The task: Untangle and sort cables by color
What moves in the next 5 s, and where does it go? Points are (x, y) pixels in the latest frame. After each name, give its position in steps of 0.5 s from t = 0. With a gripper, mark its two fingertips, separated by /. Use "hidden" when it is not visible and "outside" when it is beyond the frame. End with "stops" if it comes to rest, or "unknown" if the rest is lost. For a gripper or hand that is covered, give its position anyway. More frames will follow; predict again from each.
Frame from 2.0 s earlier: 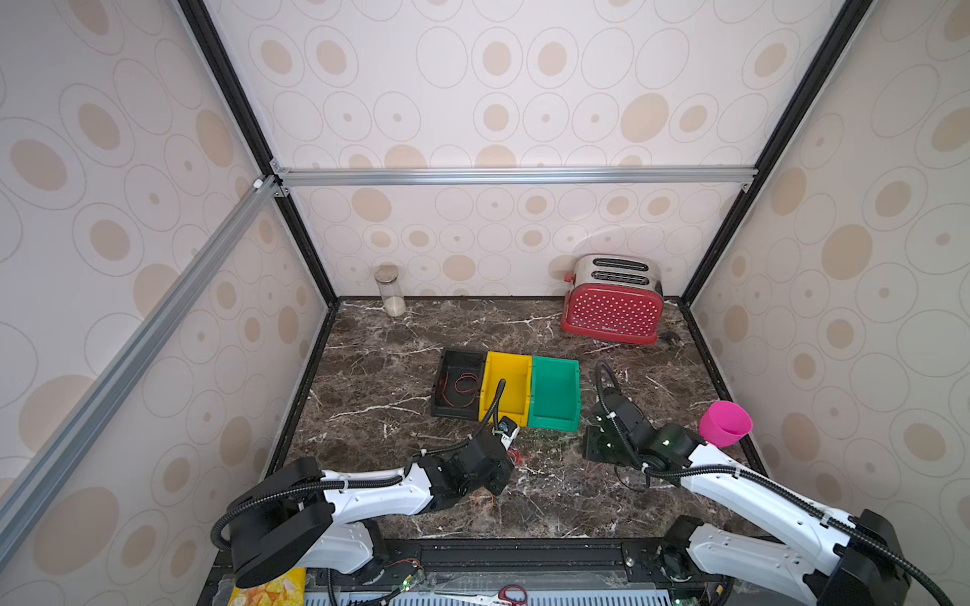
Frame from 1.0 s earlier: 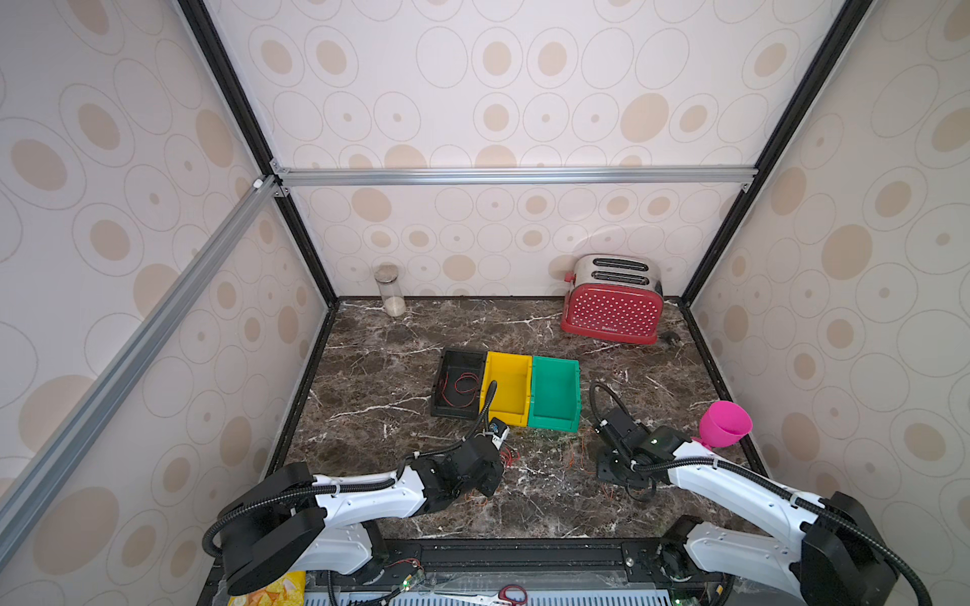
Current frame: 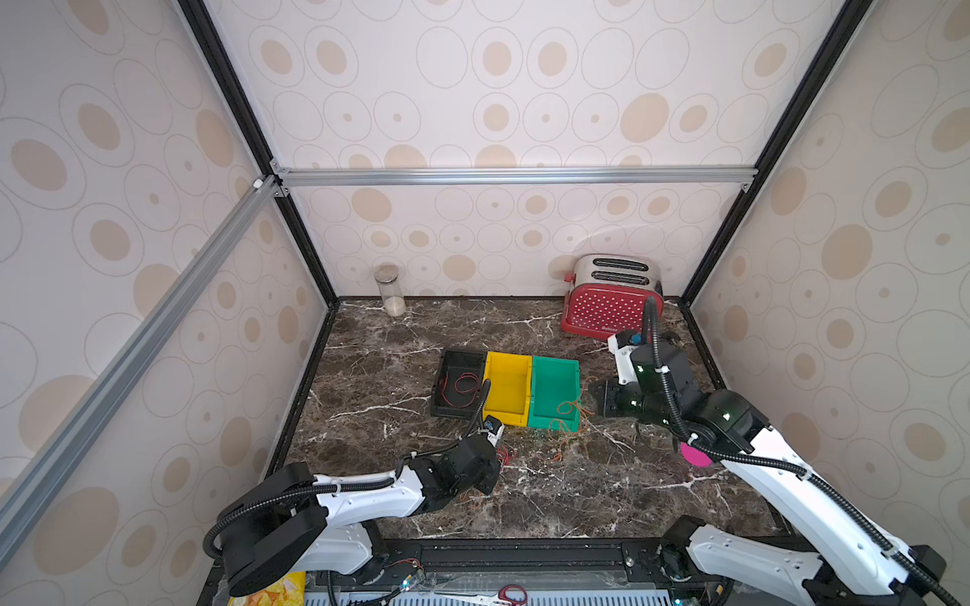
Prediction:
orange cable: (571, 420) (556, 379) (553, 380) (556, 386) (558, 392) stops
robot's right gripper: (590, 388)/(590, 388) (574, 328)/(574, 328) (578, 322)/(578, 322) (565, 338)/(565, 338) (569, 376)/(569, 376) (585, 377)/(585, 377) (592, 352)/(592, 352) (586, 361)/(586, 361) (565, 384)/(565, 384) (557, 382)/(576, 382) (563, 384)/(583, 384)

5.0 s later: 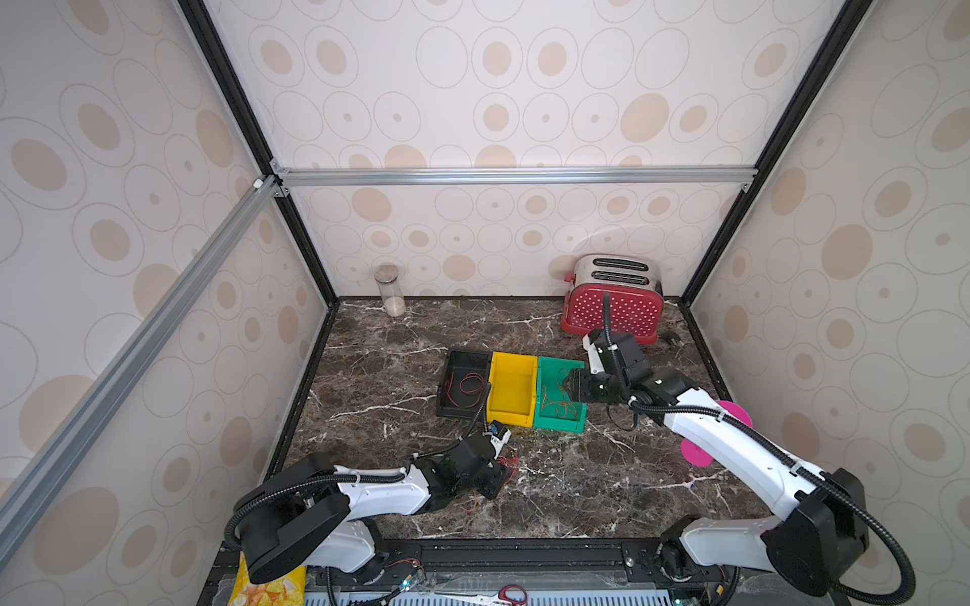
red cable: (508, 462) (515, 465) (512, 467) (505, 465) (505, 459) (520, 456) (526, 451) (518, 458) (513, 459) (510, 457) (507, 455)
robot's left gripper: (499, 465)/(511, 472) (494, 452)/(516, 463) (483, 454)/(505, 462) (482, 465)/(498, 470) (484, 466)/(490, 467) (467, 458)/(469, 458) (459, 457)/(468, 457) (474, 444)/(493, 447) (497, 447)/(512, 452) (506, 443)/(511, 444) (491, 434)/(492, 434)
robot's right gripper: (563, 384)/(583, 384) (538, 438)/(556, 436) (525, 457)/(533, 456) (516, 470)/(525, 469) (522, 470)/(522, 470) (549, 462)/(550, 462) (549, 456)/(549, 456) (534, 462)/(534, 462) (525, 460)/(525, 460) (520, 458)/(520, 458) (536, 458)/(536, 458)

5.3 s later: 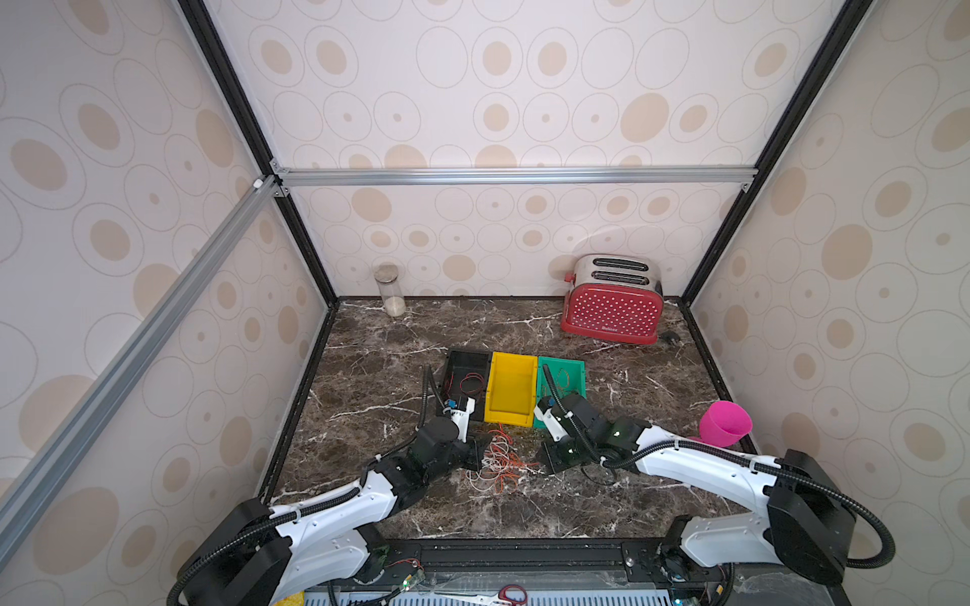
red cable: (505, 453) (509, 448) (525, 452) (527, 453) (528, 453) (534, 452) (537, 451) (541, 448) (530, 442) stops
orange cable: (508, 465) (508, 456) (523, 461) (527, 462) (522, 466) (516, 469) (512, 471) (526, 467) (523, 467) (516, 457) (503, 453)
white cable: (499, 461) (497, 461) (508, 457) (514, 456) (515, 454) (513, 452) (508, 451) (511, 458) (518, 444) (516, 436) (509, 432)
robot's left gripper: (490, 437)/(490, 437) (483, 434)/(483, 434) (463, 436)/(476, 434) (487, 448)/(506, 452) (501, 459)/(508, 462) (491, 457)/(491, 457) (477, 454)/(477, 454) (480, 442)/(499, 447) (512, 443)/(533, 454) (510, 454)/(527, 463) (503, 455)/(504, 456)
robot's right gripper: (539, 457)/(539, 457) (551, 447)/(551, 447) (569, 463)/(569, 463) (561, 462)/(561, 462) (555, 452)/(555, 452) (594, 433)/(594, 433) (615, 430)/(615, 430) (585, 438)/(585, 438) (570, 435)/(570, 435) (570, 434)/(570, 434) (598, 437)/(598, 437)

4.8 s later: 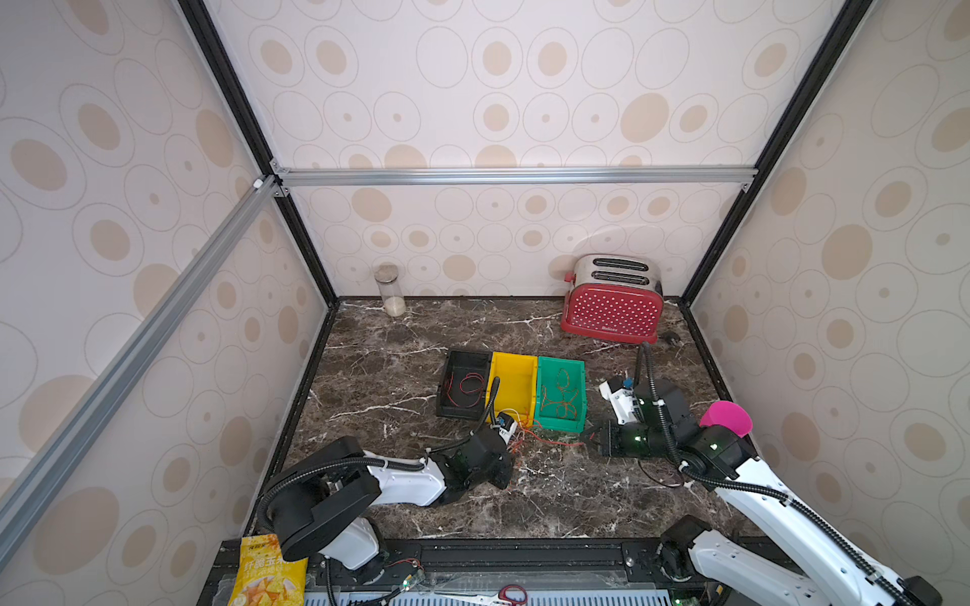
red cable: (533, 441) (544, 446) (562, 453) (567, 447) (549, 439) (535, 434) (536, 435) (557, 427) (617, 392) (570, 391) (514, 382)
orange cable: (512, 451) (492, 454) (473, 454) (463, 460) (463, 462) (461, 464) hidden hidden (471, 450) (471, 450) hidden
white cable: (514, 432) (508, 436) (505, 444) (508, 437) (506, 428) (502, 422) (502, 418) (500, 426) (480, 436) (479, 438) (483, 447)
robot's left gripper: (512, 457)/(514, 458) (490, 451)/(490, 451) (472, 452)/(473, 452) (460, 452)/(461, 452) (462, 444)/(482, 446) (490, 436)/(509, 444) (504, 443)/(514, 449) (487, 446)/(487, 446) (470, 452)/(470, 452) (468, 455)/(478, 456) (484, 469)/(485, 469)
robot's right gripper: (582, 436)/(582, 436) (621, 443)/(621, 443) (634, 440)/(634, 440) (633, 439)/(633, 439) (595, 436)/(595, 436) (583, 432)/(583, 432) (578, 431)/(578, 431) (604, 424)/(604, 424) (638, 416)/(638, 416) (614, 405)/(614, 405) (566, 385)/(566, 385)

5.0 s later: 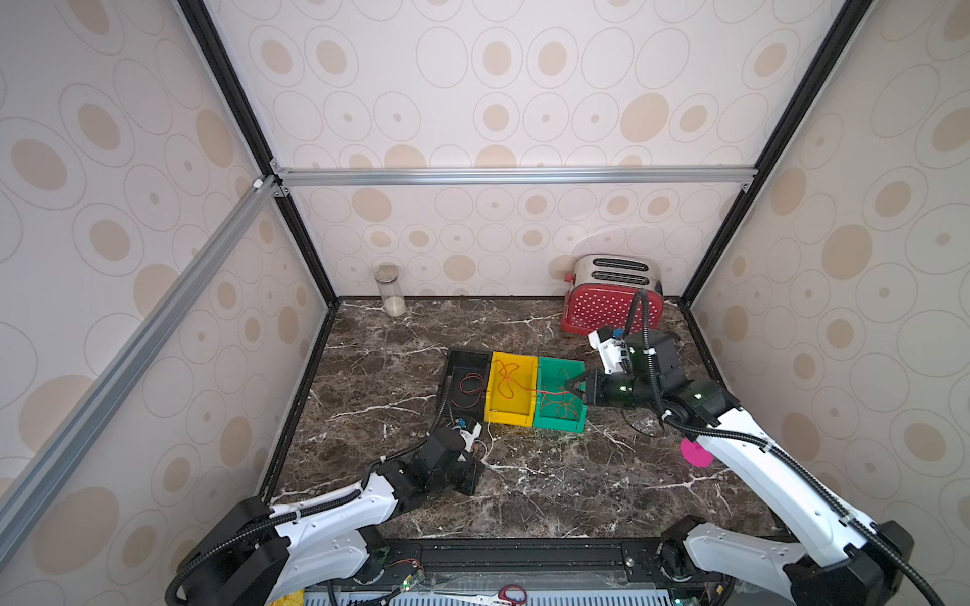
red cable: (514, 382) (475, 371) (466, 374) (473, 377) (464, 377) (461, 382) stops
robot's left gripper: (484, 469)/(485, 469) (494, 479)/(496, 479) (478, 478)/(491, 482) (455, 454)/(472, 454) (437, 439)/(452, 435) (435, 435)/(449, 431) (437, 433)/(450, 430) (438, 433)/(451, 430) (437, 433)/(452, 429) (439, 441)/(455, 437) (463, 455)/(472, 454)
robot's right gripper: (566, 386)/(566, 386) (521, 371)/(521, 371) (502, 377)/(502, 377) (503, 373)/(503, 373) (481, 367)/(481, 367) (469, 368)/(469, 368) (465, 376)/(465, 376) (464, 382)/(470, 380) (467, 369)/(480, 364) (494, 393)/(508, 388) (498, 458)/(512, 452)

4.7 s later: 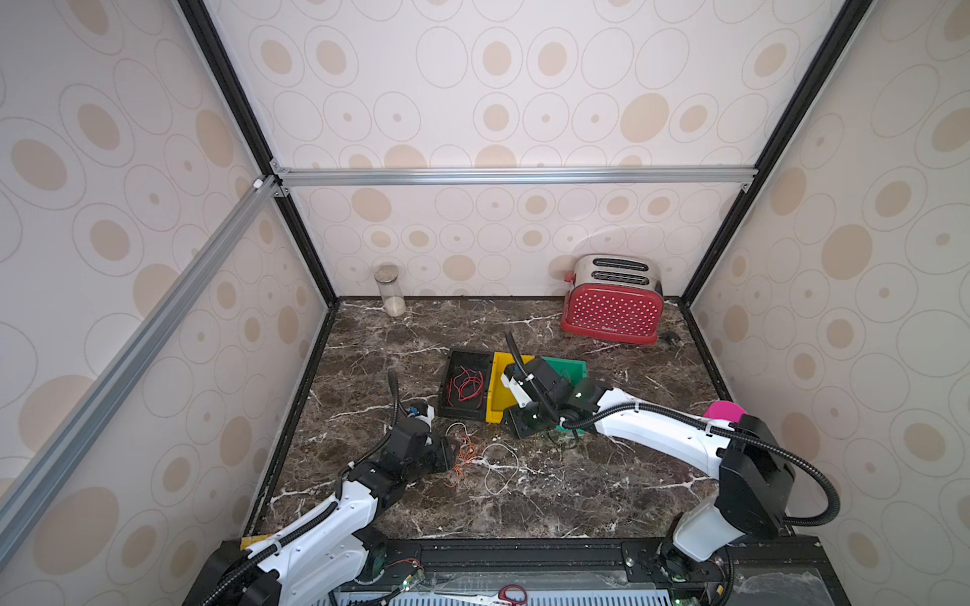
orange cable: (464, 453) (470, 455) (475, 456) (476, 456) (476, 455) (481, 456) (487, 458) (485, 454) (480, 449) stops
white cable: (487, 453) (491, 453) (495, 453) (499, 453) (507, 458) (519, 455) (533, 441) (547, 434) (562, 434) (563, 423) (532, 397)
robot's left gripper: (444, 449)/(460, 445) (470, 458)/(474, 457) (473, 456)/(474, 455) (472, 451)/(472, 451) (466, 446)/(466, 446) (457, 449)/(472, 446) (469, 466)/(480, 464) (465, 458)/(465, 458) (451, 452)/(452, 452) (451, 458)/(459, 457) (453, 458)/(462, 456)
robot's right gripper: (501, 427)/(515, 421) (499, 478)/(514, 469) (514, 477)/(529, 471) (527, 462)/(528, 462) (551, 466)/(551, 466) (570, 462)/(570, 462) (570, 448)/(570, 448) (598, 427)/(598, 427) (643, 426)/(643, 426) (603, 423)/(603, 423) (563, 388)/(563, 388)

